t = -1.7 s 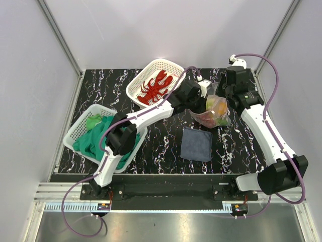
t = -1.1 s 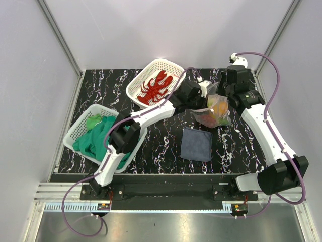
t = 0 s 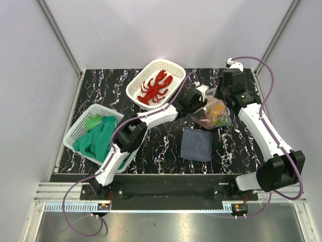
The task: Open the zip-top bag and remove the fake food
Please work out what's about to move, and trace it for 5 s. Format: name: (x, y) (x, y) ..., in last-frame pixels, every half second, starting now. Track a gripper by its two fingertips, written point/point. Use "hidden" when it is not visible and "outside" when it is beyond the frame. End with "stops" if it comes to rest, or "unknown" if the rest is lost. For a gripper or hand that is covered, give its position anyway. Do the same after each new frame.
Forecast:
clear zip-top bag: (212, 110) (211, 111) (210, 111) (208, 109) (207, 107) (207, 106) (207, 104) stops
red grape bunch: (206, 120) (205, 121) (203, 121) (204, 112) (208, 103) (210, 95) (205, 84) (183, 69) (160, 74) (160, 89) hidden
green and orange mango: (219, 120) (218, 120) (216, 121) (213, 121) (210, 122) stops
white and green cauliflower: (211, 106) (209, 106) (207, 106) (205, 106) (204, 106) stops
robot's left gripper: (200, 113)/(204, 114) (199, 114)/(204, 116) (199, 114)/(199, 114) (203, 106)/(203, 106) (205, 100)/(205, 100) (214, 85)/(214, 85) (207, 73)/(207, 73) (175, 55)/(175, 55) (157, 66)/(157, 66) (151, 79)/(160, 79) (194, 89)/(200, 91)
robot's right gripper: (219, 91)/(219, 91) (218, 95)/(218, 95) (218, 95)/(218, 95) (219, 93)/(219, 93) (220, 87)/(220, 87) (218, 84)/(218, 84) (219, 86)/(219, 86) (218, 88)/(218, 88) (218, 88)/(218, 88) (218, 88)/(218, 88) (212, 85)/(212, 85)

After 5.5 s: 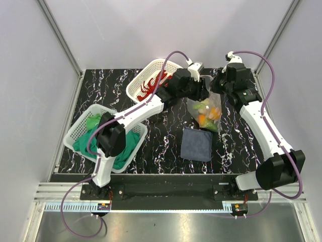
clear zip-top bag: (206, 104) (206, 106) (207, 107) (209, 109) (210, 110) (208, 108) (207, 107) (206, 106) (206, 105) (208, 102) (211, 100)
fake orange: (214, 113) (215, 114) (216, 113) (217, 111) (219, 109) (217, 102) (212, 94) (206, 79) (181, 72) (163, 70) (168, 79)
white and green cauliflower: (202, 107) (203, 108) (203, 110) (205, 112) (206, 113) (204, 112) (203, 111) (202, 112) (202, 112) (203, 111) (205, 110)
robot's left gripper: (204, 93)/(210, 95) (205, 102)/(212, 104) (208, 108)/(215, 111) (209, 113)/(217, 116) (211, 112)/(217, 114) (207, 106)/(213, 109) (202, 100)/(209, 103) (197, 81)/(204, 82) (164, 76)/(170, 76) (160, 77)/(166, 75) (165, 81)/(169, 78)
robot's right gripper: (211, 84)/(211, 84) (210, 86)/(210, 86) (212, 86)/(212, 86) (212, 92)/(212, 92) (213, 94)/(213, 94) (216, 92)/(216, 92) (222, 89)/(222, 89) (220, 88)/(220, 88) (222, 85)/(222, 85) (227, 79)/(227, 79) (230, 75)/(230, 75)

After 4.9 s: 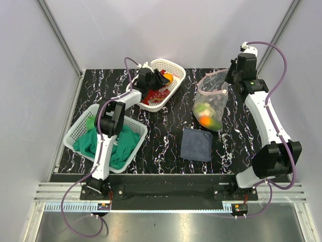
clear zip-top bag: (211, 100) (211, 100) (210, 100) (209, 102) (208, 104) (207, 106) (207, 108) (207, 110) (206, 112) stops
fake orange: (167, 79) (170, 81) (173, 83) stops
robot's left gripper: (164, 84)/(168, 81) (165, 82)/(173, 78) (189, 74)/(192, 74) (215, 89)/(215, 89) (215, 90)/(215, 90) (214, 96)/(214, 96) (212, 108)/(213, 108) (207, 115)/(211, 115) (203, 119)/(210, 117) (200, 122)/(210, 117) (197, 125)/(209, 120)
robot's right gripper: (229, 75)/(229, 75) (231, 75)/(231, 75) (225, 79)/(225, 79) (223, 81)/(223, 81) (217, 84)/(217, 84) (217, 83)/(217, 83) (222, 85)/(222, 85) (220, 91)/(220, 91) (219, 95)/(219, 95) (219, 96)/(219, 96) (218, 98)/(218, 98)

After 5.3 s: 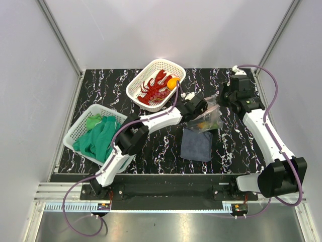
clear zip-top bag: (204, 114) (204, 114) (205, 113) (205, 112) (207, 111) (207, 111) (208, 110) (206, 110) (203, 108) (206, 108) (208, 108)
green and orange mango: (208, 125) (209, 122) (210, 120) (211, 119) (212, 117) (212, 118) (211, 117) (210, 117) (209, 115) (212, 113) (207, 99)
white and green cauliflower: (206, 113) (205, 107) (206, 107) (206, 106) (204, 106) (206, 105) (206, 105) (204, 107) (200, 112) (199, 116) (201, 115)
robot's left gripper: (196, 124)/(208, 119) (195, 122)/(207, 118) (196, 117)/(207, 113) (198, 118)/(208, 114) (202, 115)/(203, 114) (197, 115)/(208, 112) (201, 114)/(209, 111) (197, 113)/(204, 111) (199, 107)/(207, 109) (205, 102)/(212, 107) (204, 88)/(212, 94)
robot's right gripper: (218, 99)/(218, 99) (215, 101)/(215, 101) (215, 99)/(215, 99) (215, 100)/(215, 100) (215, 100)/(215, 100) (215, 98)/(215, 98) (212, 98)/(212, 98) (213, 99)/(213, 99) (217, 90)/(217, 90) (214, 84)/(214, 84) (218, 87)/(218, 87)

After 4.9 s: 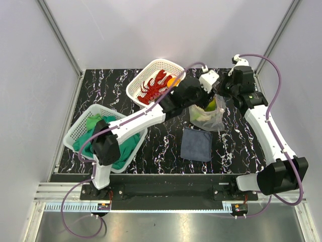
clear zip-top bag: (208, 109) (210, 106) (210, 106) (210, 106) (209, 106) (208, 108) (206, 108) (205, 107) (204, 105) (204, 104) (201, 103)
green and orange mango: (209, 103) (193, 76) (167, 67) (159, 78) (163, 81) stops
robot's left gripper: (205, 91)/(212, 98) (184, 68)/(191, 69) (156, 64)/(163, 61) (147, 75)/(157, 71) (151, 73)/(158, 72) (207, 91)/(208, 91) (211, 101)/(211, 101) (207, 101)/(207, 101) (207, 99)/(208, 100) (207, 99)/(208, 100) (199, 93)/(201, 93)
robot's right gripper: (217, 87)/(217, 87) (222, 87)/(222, 87) (223, 87)/(223, 87) (222, 87)/(222, 87) (219, 88)/(219, 88) (215, 89)/(215, 89) (213, 89)/(213, 89) (210, 86)/(210, 86) (213, 82)/(213, 82) stops

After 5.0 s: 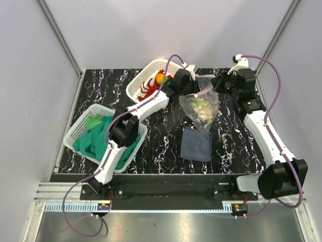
clear zip-top bag: (201, 103) (200, 104) (200, 105) (200, 107) (200, 108) (202, 109) (201, 107) (201, 106) (197, 100) (194, 98) (193, 99)
white and green cauliflower: (202, 109) (202, 109) (203, 110) (203, 111) (203, 114) (204, 113) (204, 109) (204, 109) (201, 105) (199, 101) (200, 101)
robot's left gripper: (199, 94)/(201, 94) (196, 101)/(200, 101) (195, 107)/(201, 106) (194, 109)/(203, 105) (194, 112)/(203, 109) (194, 111)/(203, 107) (197, 107)/(198, 107) (199, 107)/(199, 107) (199, 106)/(199, 106) (194, 98)/(194, 98) (193, 97)/(193, 97)
robot's right gripper: (212, 80)/(212, 80) (211, 82)/(211, 82) (210, 84)/(210, 84) (209, 85)/(209, 85) (209, 88)/(209, 88) (208, 89)/(208, 89) (209, 90)/(209, 90) (212, 87)/(212, 87) (208, 81)/(216, 84) (216, 77)/(230, 83) (219, 83)/(228, 91)

